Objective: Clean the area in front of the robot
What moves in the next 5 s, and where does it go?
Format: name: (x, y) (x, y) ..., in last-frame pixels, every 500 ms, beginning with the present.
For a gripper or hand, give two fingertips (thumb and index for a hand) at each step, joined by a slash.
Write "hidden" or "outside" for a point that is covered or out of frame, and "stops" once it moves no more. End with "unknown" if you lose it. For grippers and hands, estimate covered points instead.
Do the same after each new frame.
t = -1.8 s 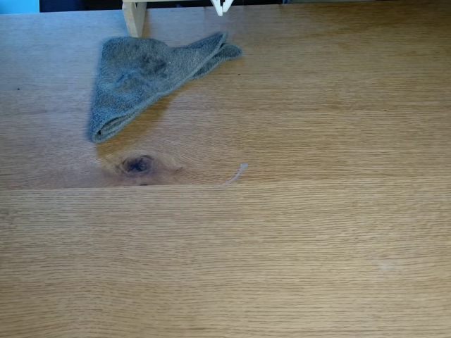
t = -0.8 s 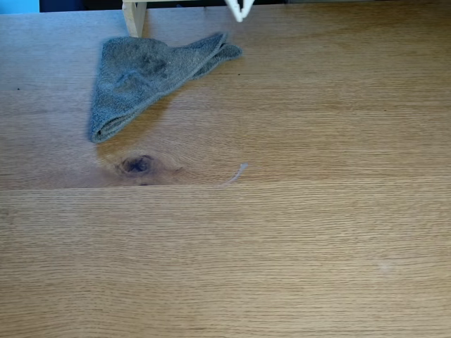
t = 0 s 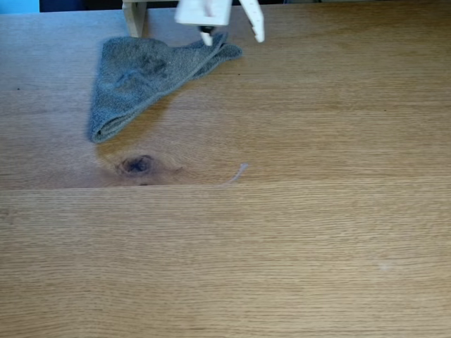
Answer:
grey folded cloth: (147, 78) (147, 78) (147, 78) (124, 89) (104, 87) (113, 94) (195, 66) (242, 102) (276, 139) (255, 178) (175, 197)
white robot gripper: (209, 45)/(260, 42) (137, 49)/(174, 61) (129, 71)/(174, 83) (109, 85)/(146, 101) (99, 88)/(115, 97) (103, 75)/(117, 82) (178, 27)/(201, 30) (228, 70)/(248, 68) (273, 119)/(288, 107) (264, 180)/(280, 170) (176, 198)/(193, 202)
human hand: outside outside (393, 30)/(388, 48) (389, 47)/(379, 59) (405, 32)/(392, 47) outside outside outside outside outside (450, 75)/(450, 96)

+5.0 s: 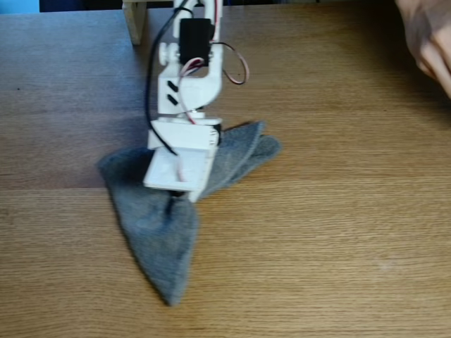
grey folded cloth: (175, 197) (193, 160) (245, 155) (256, 176) (171, 188) (160, 156) (42, 51) (92, 46) (107, 67) (121, 88) (130, 100)
white robot gripper: (176, 198)/(193, 202) (192, 166)/(208, 169) (253, 155)/(269, 149) (265, 177)/(282, 168) (170, 186)/(187, 191) (145, 130)/(162, 134) (15, 22)/(27, 40) (65, 31)/(80, 42) (85, 46)/(104, 53) (106, 61)/(129, 63) (144, 54)/(155, 55)
human hand: (450, 75)/(450, 96) outside outside outside (450, 66)/(450, 86) outside outside outside outside outside outside

